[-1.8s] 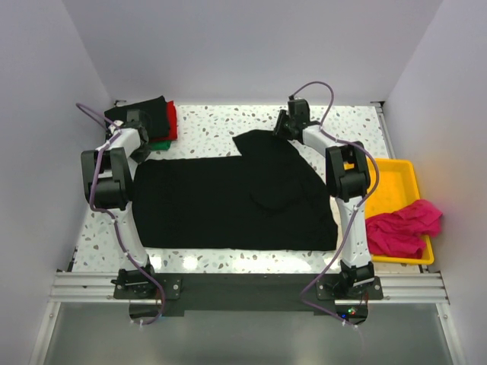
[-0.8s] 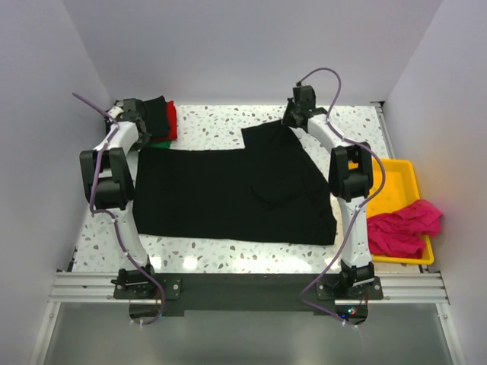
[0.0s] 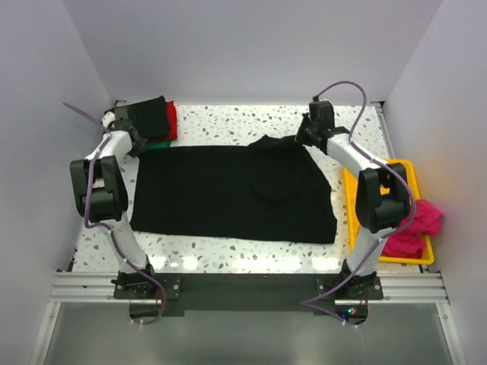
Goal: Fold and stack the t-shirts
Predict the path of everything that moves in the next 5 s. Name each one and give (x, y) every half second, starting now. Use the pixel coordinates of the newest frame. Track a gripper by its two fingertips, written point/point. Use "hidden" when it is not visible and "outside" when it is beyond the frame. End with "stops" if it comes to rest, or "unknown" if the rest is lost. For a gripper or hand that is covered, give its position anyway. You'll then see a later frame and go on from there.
black t-shirt: (235, 192) (235, 198) (235, 204) stops
robot's left gripper: (139, 151)/(139, 151) (135, 163)/(135, 163) (134, 169)/(134, 169) (134, 180)/(134, 180) (136, 191)/(136, 191) (130, 186)/(136, 177) (156, 192)/(160, 188) (158, 203)/(161, 199) (159, 201)/(163, 197) (161, 197)/(165, 193) (162, 196)/(166, 192)
robot's right gripper: (298, 138)/(298, 138) (305, 153)/(305, 153) (304, 176)/(304, 176) (309, 182)/(309, 182) (310, 190)/(310, 190) (301, 189)/(309, 191) (281, 173)/(291, 174) (290, 187)/(300, 188) (296, 188)/(307, 189) (270, 170)/(283, 170) (269, 171)/(277, 170)

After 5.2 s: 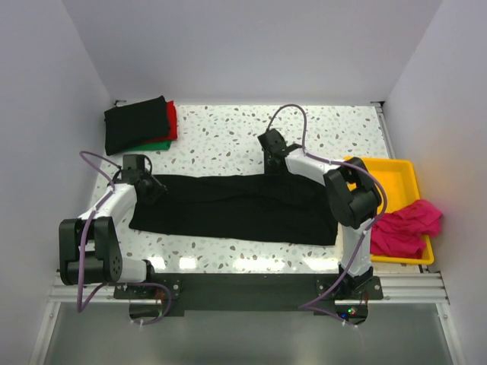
black t-shirt: (236, 207) (236, 207) (236, 207) (236, 207) (236, 207) (236, 207) (239, 198) (246, 196) (247, 196) (247, 196) (254, 188)
robot's left gripper: (162, 196)/(166, 192) (162, 196)/(166, 192) (161, 196)/(166, 193) (162, 196)/(166, 192) (163, 195)/(169, 190) (196, 196)/(201, 194) (204, 205)/(208, 204) (245, 213)/(250, 211) (240, 202)/(246, 202) (244, 229)/(248, 230) (262, 230)/(265, 230)
robot's right gripper: (271, 172)/(273, 172) (275, 170)/(275, 170) (266, 199)/(266, 199) (261, 209)/(261, 209) (253, 212)/(266, 212) (284, 199)/(298, 203) (281, 179)/(293, 184) (258, 133)/(270, 135) (258, 129)/(273, 131) (271, 149)/(278, 150) (263, 138)/(269, 138)

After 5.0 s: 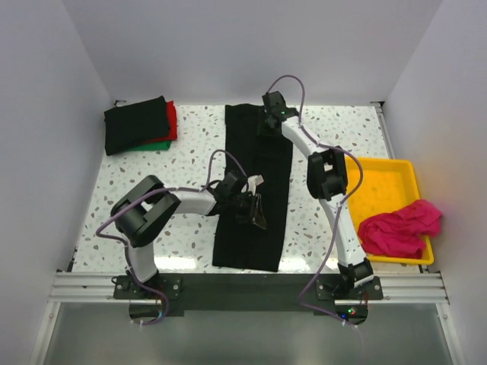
robot's left gripper: (263, 226)/(266, 226) (264, 201)/(272, 200) (210, 215)/(219, 214) (204, 241)/(215, 241) (212, 248)/(221, 248) (217, 247)/(217, 247) (216, 246)/(216, 246) (212, 251)/(223, 251) (219, 162)/(230, 159) (231, 148)/(236, 148) (234, 143)/(234, 143)
robot's right gripper: (261, 134)/(268, 135) (255, 123)/(272, 124) (260, 182)/(278, 181) (272, 242)/(287, 241) (270, 254)/(280, 254) (278, 254)/(278, 254) (287, 260)/(287, 260) (287, 257)/(293, 257) (265, 242)/(270, 241) (246, 239)/(252, 237) (219, 251)/(227, 246)

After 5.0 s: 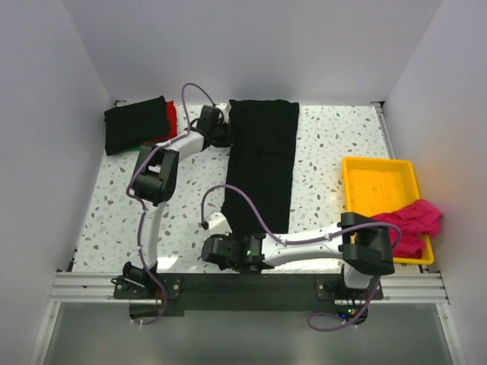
robot's left gripper: (234, 143)/(234, 143) (234, 143)/(234, 143) (234, 143)/(234, 143) (234, 143)/(234, 143) (230, 140)/(230, 140) (228, 139)/(233, 138) (211, 142)/(221, 139) (200, 205)/(206, 203) (195, 222)/(201, 220) stops
robot's right gripper: (219, 254)/(227, 248) (216, 256)/(227, 247) (205, 253)/(214, 245) (216, 246)/(216, 246) (215, 247)/(215, 247) (209, 253)/(220, 245) (266, 243)/(278, 240) (266, 249)/(279, 247) (232, 250)/(242, 248) (227, 250)/(234, 249) (231, 250)/(231, 250)

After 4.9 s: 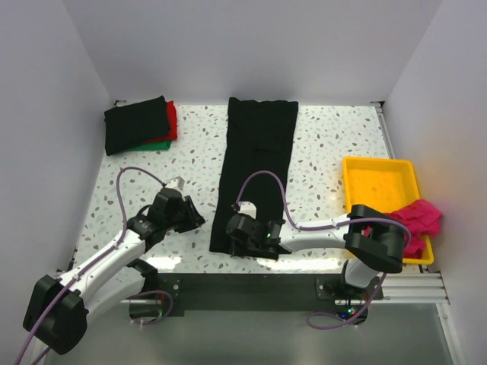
black t-shirt: (255, 178) (255, 178) (255, 178) (255, 178) (255, 178) (255, 178) (253, 184) (253, 185) (253, 175) (252, 165) (252, 155)
robot's left gripper: (198, 222)/(204, 220) (198, 223)/(205, 221) (199, 229)/(208, 226) (204, 238)/(215, 236) (212, 242)/(219, 242) (216, 245)/(217, 245) (217, 256)/(217, 256) (223, 247)/(223, 247) (236, 180)/(236, 180) (228, 157)/(228, 157) (219, 150)/(228, 146)
robot's right gripper: (229, 250)/(233, 250) (232, 247)/(232, 247) (241, 252)/(241, 252) (258, 253)/(267, 253) (282, 259)/(292, 261) (272, 256)/(279, 259) (281, 263)/(281, 263) (284, 256)/(284, 256) (280, 182)/(280, 182) (284, 164)/(284, 164) (282, 151)/(287, 154)

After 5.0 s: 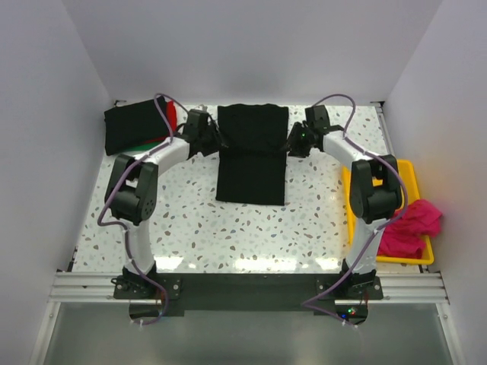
black t-shirt: (252, 154) (252, 154) (252, 154) (251, 173) (250, 183) stops
robot's left gripper: (218, 149)/(227, 145) (234, 156)/(234, 156) (227, 162)/(227, 162) (224, 184)/(224, 184) (217, 197)/(217, 197) (218, 185)/(218, 185) (216, 178)/(216, 178) (216, 155)/(217, 154) (218, 167)/(218, 167) (217, 170)/(217, 170) (217, 175)/(217, 174)
robot's right gripper: (282, 151)/(288, 154) (274, 160)/(276, 160) (276, 164)/(277, 164) (279, 184)/(280, 184) (280, 195)/(282, 196) (280, 183)/(282, 184) (281, 167)/(285, 168) (264, 134)/(271, 134) (265, 144)/(272, 143) (244, 140)/(251, 138) (226, 145)/(232, 143)

